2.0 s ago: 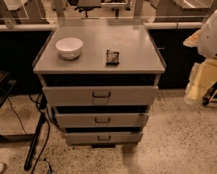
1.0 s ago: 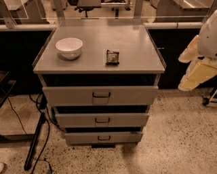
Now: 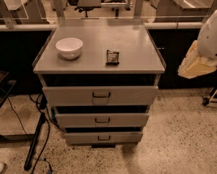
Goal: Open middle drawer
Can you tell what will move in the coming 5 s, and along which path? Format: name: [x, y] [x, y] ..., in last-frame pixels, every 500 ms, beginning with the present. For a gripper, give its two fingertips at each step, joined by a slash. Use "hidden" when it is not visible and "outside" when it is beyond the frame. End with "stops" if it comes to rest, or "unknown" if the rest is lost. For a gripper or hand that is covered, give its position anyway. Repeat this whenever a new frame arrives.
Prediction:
robot gripper: [179, 71]/[179, 74] [180, 74]/[181, 78] [177, 94]/[177, 98] [171, 102]/[172, 106] [163, 113]/[164, 116] [159, 117]/[159, 120] [159, 117]/[160, 120] [161, 112]/[160, 125] [165, 97]/[159, 140] [165, 95]/[159, 145] [156, 100]/[149, 146]

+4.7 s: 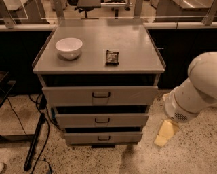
robot gripper: [163, 97]/[156, 146] [153, 101]/[145, 146] [149, 104]/[141, 148] [146, 108]/[137, 149] [144, 110]/[135, 150] [141, 113]/[131, 152] [136, 115]/[127, 152] [133, 116]/[123, 151] [131, 117]/[120, 147] [131, 117]/[120, 147] [131, 116]/[119, 145]

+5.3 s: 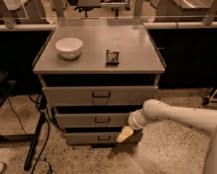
grey drawer with black handle: [102, 119] [102, 119] [102, 119] [102, 121] [102, 122] [102, 123] stops
robot gripper: [130, 114]/[118, 141] [130, 112]/[118, 138] [129, 111]/[117, 137] [129, 113]/[118, 139] [131, 119]/[120, 146] [133, 125]/[121, 153] [131, 121]/[120, 149] [129, 117]/[118, 144] [128, 117]/[117, 143] [128, 120]/[118, 145] [131, 123]/[120, 149]

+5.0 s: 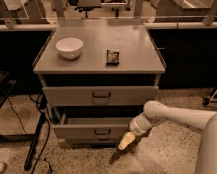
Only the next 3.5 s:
grey drawer with black handle: [102, 125] [102, 128] [102, 128] [102, 128] [102, 128] [102, 130] [102, 132] [102, 133]
robot gripper: [131, 123]/[120, 149] [132, 131]/[122, 158] [130, 126]/[119, 152] [128, 123]/[118, 148] [128, 127]/[118, 152] [130, 132]/[121, 157] [132, 136]/[123, 162] [133, 141]/[125, 169]

